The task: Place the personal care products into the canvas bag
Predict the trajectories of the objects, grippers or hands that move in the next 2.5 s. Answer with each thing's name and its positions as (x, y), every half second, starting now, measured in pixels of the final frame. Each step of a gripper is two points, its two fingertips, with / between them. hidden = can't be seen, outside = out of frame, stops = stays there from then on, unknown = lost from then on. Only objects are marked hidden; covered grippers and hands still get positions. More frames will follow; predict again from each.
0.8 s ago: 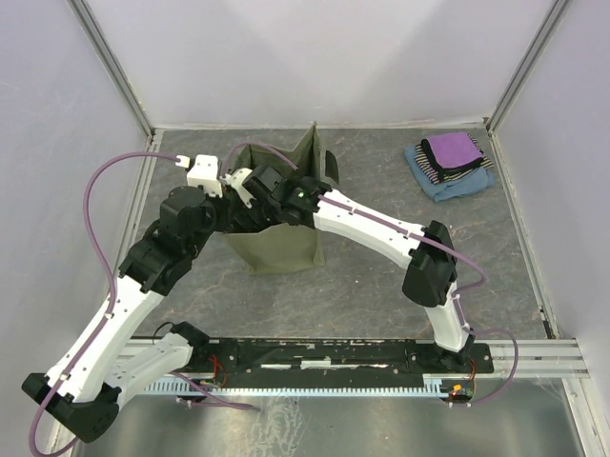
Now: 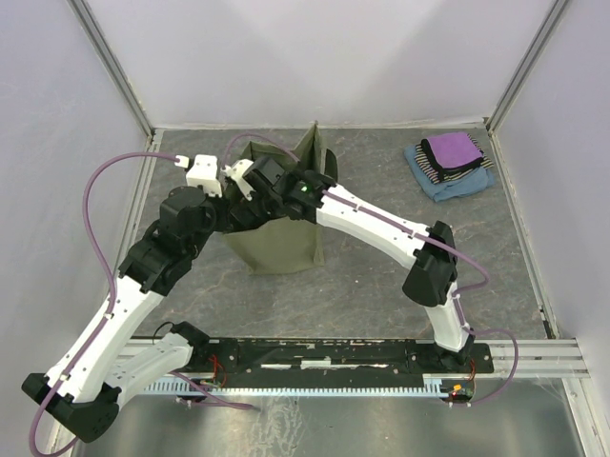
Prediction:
robot's left gripper: (226, 200)/(227, 200) (222, 196)/(228, 197) (186, 164)/(226, 160) (148, 150)/(186, 140) (151, 157)/(184, 144) (149, 156)/(181, 142)
robot's right gripper: (253, 235)/(274, 210) (275, 193)/(303, 169) (352, 153)/(389, 137) (391, 157)/(425, 151) (401, 160)/(434, 156) (398, 155)/(430, 151)

